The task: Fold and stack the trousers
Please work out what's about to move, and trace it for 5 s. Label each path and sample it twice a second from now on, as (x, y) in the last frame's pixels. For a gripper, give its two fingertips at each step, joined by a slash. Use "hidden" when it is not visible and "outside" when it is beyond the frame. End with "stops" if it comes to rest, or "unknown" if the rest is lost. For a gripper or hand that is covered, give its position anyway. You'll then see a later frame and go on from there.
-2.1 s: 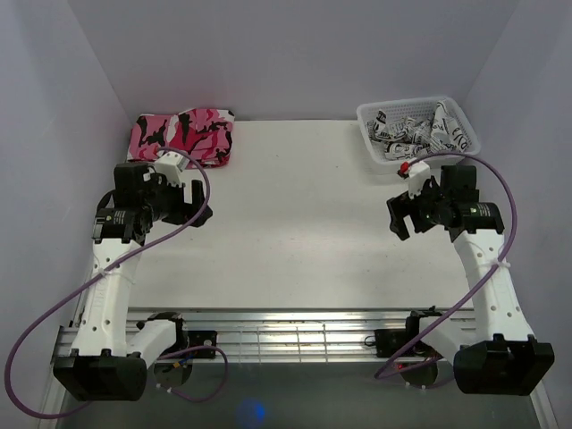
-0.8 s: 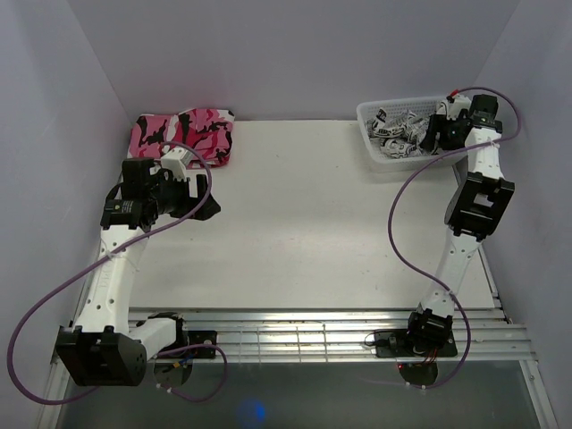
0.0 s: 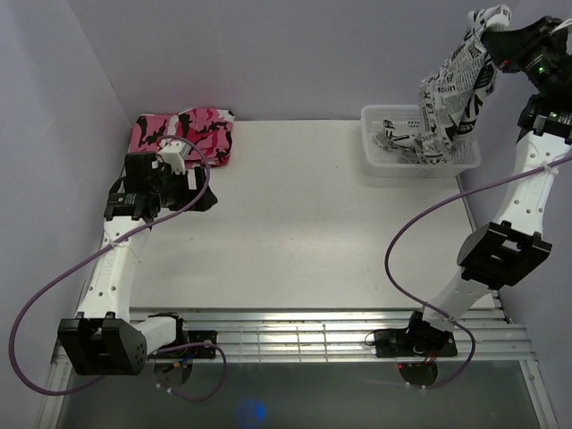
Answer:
newspaper-print trousers: (447, 100) (439, 92) (360, 202) (365, 239) (364, 238) (363, 236) (360, 235) (330, 232) (289, 230) (274, 230) (280, 228)
robot's left gripper: (190, 197)/(216, 199) (186, 188)/(213, 189) (193, 183)/(218, 187) (211, 196)/(231, 208) (260, 218)/(272, 233) (296, 233)/(308, 252) (312, 252)/(312, 252) (233, 210)/(233, 210) (147, 221)/(152, 222) (151, 211)/(174, 214) (141, 216)/(162, 212)
robot's right gripper: (485, 32)/(486, 33) outside (365, 109)/(366, 107) (314, 196)/(328, 182) (397, 174)/(405, 172) (402, 168)/(418, 166) (387, 220)/(403, 214) (386, 228)/(398, 225) (402, 230)/(416, 224) (373, 247)/(384, 225) (329, 279)/(333, 253)

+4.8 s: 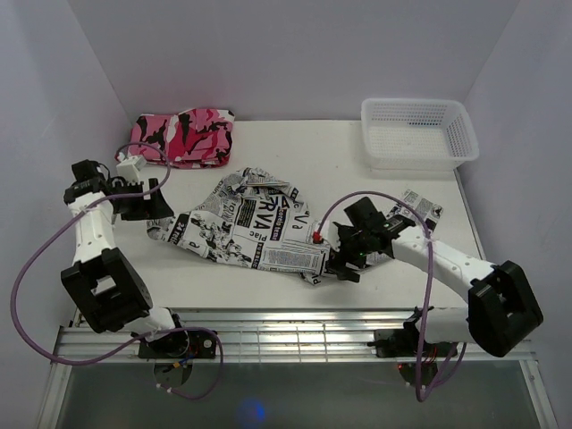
newspaper-print trousers: (277, 231) (285, 224) (291, 221) (296, 221) (298, 221) (303, 217) (287, 211) (280, 212) (277, 213) (281, 193) (285, 217)
robot's left gripper: (150, 213)/(172, 212) (140, 226)/(160, 219) (166, 239)/(180, 228) (168, 217)/(186, 231) (191, 245)/(200, 272) (202, 248)/(202, 248) (177, 200)/(177, 200) (157, 200)/(157, 200) (157, 194)/(157, 194) (153, 169)/(153, 169) (151, 180)/(151, 180)
robot's right gripper: (338, 277)/(342, 252) (341, 246)/(341, 245) (365, 229)/(365, 228) (367, 231)/(368, 231) (368, 234)/(369, 234) (368, 243)/(370, 240) (411, 238)/(429, 222) (416, 224)/(432, 207) (412, 236)/(417, 224) (448, 176)/(448, 176) (425, 255)/(425, 255)

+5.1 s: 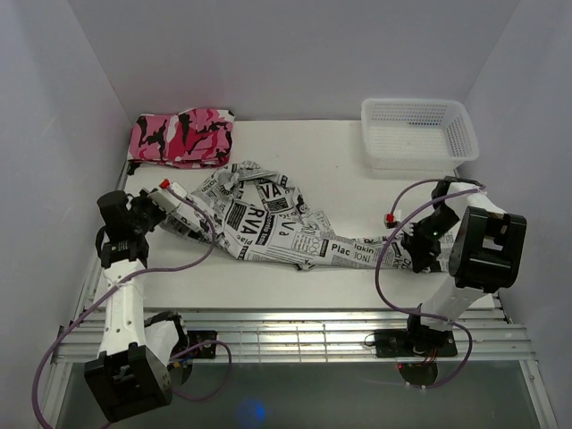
newspaper-print trousers: (286, 228) (287, 229) (287, 229) (288, 226) (299, 217) (317, 221) (318, 221) (317, 218) (313, 214) (306, 211) (304, 211)
robot's left gripper: (155, 199)/(155, 199) (158, 218)/(158, 218) (160, 220)/(160, 220) (160, 220)/(160, 220) (159, 218)/(159, 218) (158, 229)/(158, 229) (162, 222)/(162, 222) (165, 215)/(165, 215) (157, 191)/(157, 191) (159, 197)/(159, 197) (159, 196)/(159, 196)
robot's right gripper: (415, 271)/(415, 263) (375, 200)/(384, 187) (324, 212)/(335, 203) (315, 209)/(315, 209) (416, 171)/(416, 171) (490, 196)/(491, 195) (452, 214)/(469, 198) (403, 280)/(408, 258) (420, 207)/(420, 207) (402, 269)/(408, 250) (397, 262)/(398, 258)

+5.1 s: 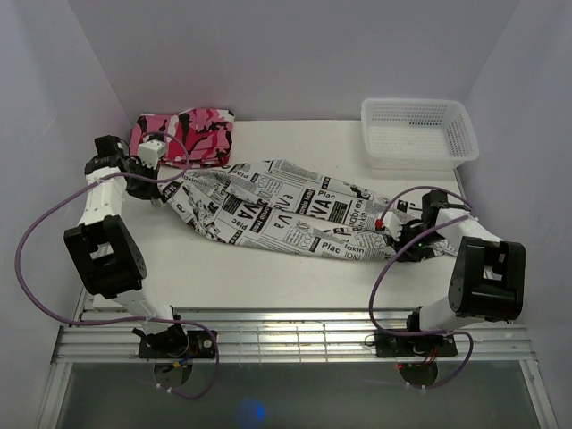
newspaper-print trousers: (304, 211) (304, 211) (311, 211) (316, 212) (310, 215) (300, 217) (301, 216) (315, 216) (322, 220) (318, 224) (318, 224)
robot's left gripper: (159, 195)/(159, 195) (154, 186)/(154, 186) (149, 184)/(149, 184) (150, 192)/(155, 196) (162, 214)/(170, 220) (146, 197)/(158, 196) (165, 207)/(174, 204) (189, 190)/(189, 190) (235, 245)/(240, 271) (196, 205)/(216, 210) (205, 238)/(221, 236)
robot's right gripper: (398, 260)/(398, 259) (415, 227)/(415, 227) (438, 235)/(438, 235) (412, 232)/(422, 216) (433, 258)/(448, 243) (439, 254)/(439, 254) (448, 261)/(448, 261) stops

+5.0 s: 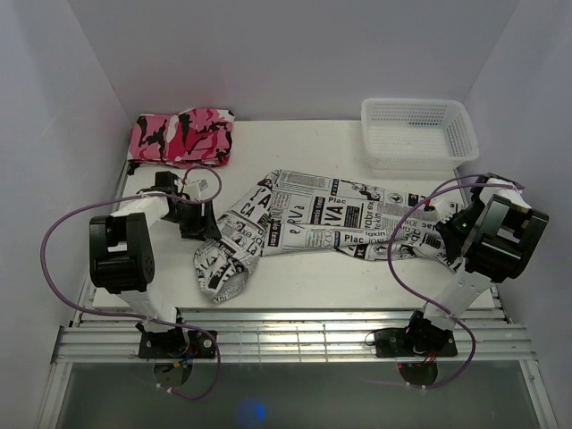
newspaper-print trousers: (318, 224) (314, 221) (293, 216) (293, 216) (293, 215) (294, 215) (294, 215) (294, 215) (295, 218) (291, 227) (284, 234)
robot's left gripper: (206, 238)/(221, 236) (196, 204)/(196, 204) (138, 149)/(160, 154) (142, 231)/(161, 233) (155, 231)/(171, 234) (157, 230)/(173, 232) (159, 234)/(175, 235) (159, 237)/(175, 238) (163, 249)/(163, 249) (157, 243)/(157, 243) (127, 256)/(136, 254)
robot's right gripper: (450, 260)/(450, 260) (452, 265)/(452, 265) (457, 264)/(457, 264) (460, 254)/(460, 254) (432, 235)/(448, 224) (445, 256)/(455, 245) (382, 262)/(385, 249) (366, 262)/(368, 253) (375, 264)/(375, 264) (387, 286)/(387, 277) (414, 256)/(422, 240)

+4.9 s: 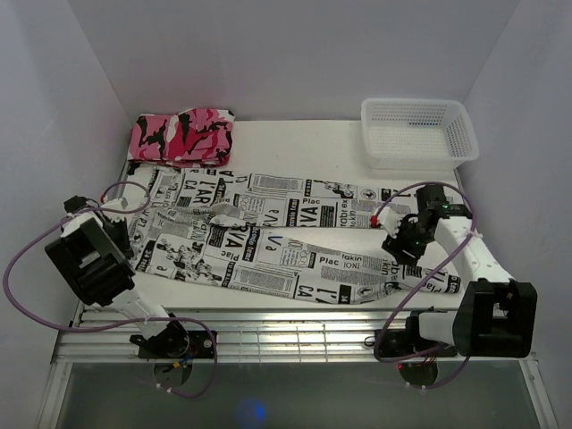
newspaper-print trousers: (284, 234) (282, 235) (282, 235) (284, 235) (284, 235) (285, 237) (287, 234) (290, 232) (291, 235) (296, 249) (296, 249)
robot's left gripper: (132, 253)/(133, 253) (128, 233)/(147, 233) (131, 232)/(151, 232) (129, 226)/(148, 227) (126, 222)/(146, 223) (131, 226)/(149, 227) (143, 248)/(156, 248) (140, 241)/(155, 242) (143, 257)/(154, 258) (128, 234)/(146, 239) (149, 172)/(162, 182)
robot's right gripper: (399, 262)/(405, 247) (452, 275)/(465, 265) (449, 278)/(449, 278) (437, 238)/(437, 238) (441, 247)/(457, 234) (438, 264)/(446, 258) (431, 264)/(435, 261) (420, 208)/(425, 204) (414, 223)/(418, 220) (430, 235)/(443, 224) (438, 201)/(451, 188)

